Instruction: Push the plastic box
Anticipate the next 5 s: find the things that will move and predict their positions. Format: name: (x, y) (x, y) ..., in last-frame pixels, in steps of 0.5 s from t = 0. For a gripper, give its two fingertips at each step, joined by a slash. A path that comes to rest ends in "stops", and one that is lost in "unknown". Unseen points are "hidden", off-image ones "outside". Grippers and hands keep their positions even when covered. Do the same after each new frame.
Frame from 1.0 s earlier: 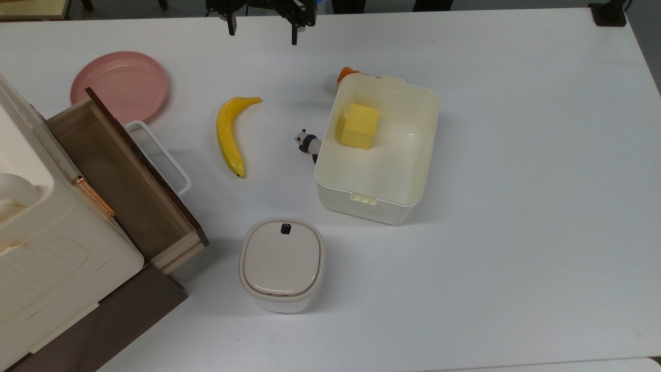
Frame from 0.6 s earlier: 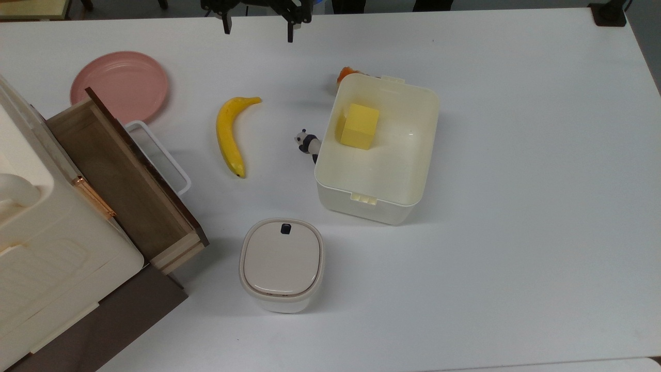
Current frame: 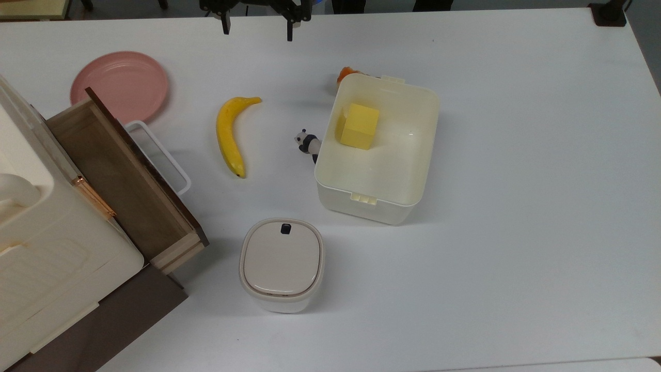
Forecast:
translucent plastic box: (377, 148) (377, 148) (377, 148) (377, 148) (377, 148) (377, 148) (377, 148) (388, 154) (408, 162) (427, 168) (432, 169)
yellow cube: (359, 126) (359, 126) (359, 126) (359, 126) (359, 126) (359, 126) (359, 126) (374, 131) (393, 138) (409, 144) (413, 145)
gripper: (230, 31)/(286, 37) (223, 41)/(277, 29) (238, 74)/(274, 43) (249, 100)/(271, 65) (266, 115)/(283, 79) (288, 140)/(307, 106) (306, 144)/(323, 110) (323, 153)/(340, 120) (340, 166)/(357, 134) (357, 174)/(373, 141) (363, 174)/(378, 141)

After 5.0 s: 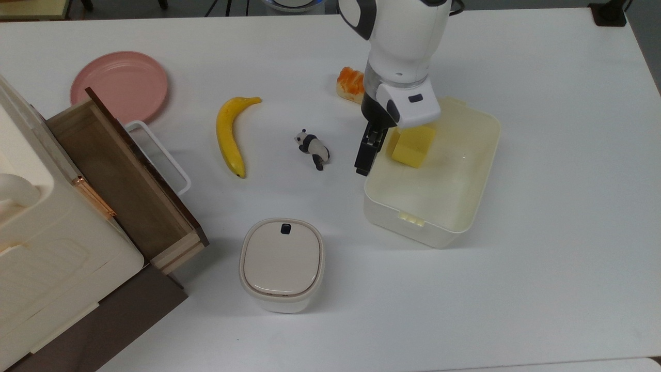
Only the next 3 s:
gripper: (363, 173)/(378, 141) (372, 169)/(386, 137) (301, 133)/(329, 105) (247, 73)/(290, 48) (234, 49)/(288, 49) (222, 38)/(276, 43) (224, 36)/(277, 44)

